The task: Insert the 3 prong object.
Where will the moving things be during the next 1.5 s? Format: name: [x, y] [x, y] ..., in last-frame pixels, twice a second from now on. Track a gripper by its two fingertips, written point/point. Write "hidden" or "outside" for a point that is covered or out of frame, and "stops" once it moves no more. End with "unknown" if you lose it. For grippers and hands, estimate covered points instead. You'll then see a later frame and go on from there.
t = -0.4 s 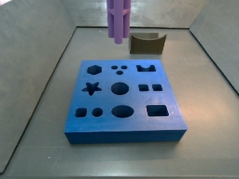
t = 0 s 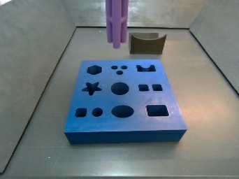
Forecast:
purple three-prong peg: [117, 20] [117, 27] [117, 37] [117, 48]
robot gripper: outside [102, 12]/[132, 13] [102, 27]/[131, 27] [103, 42]/[130, 42]

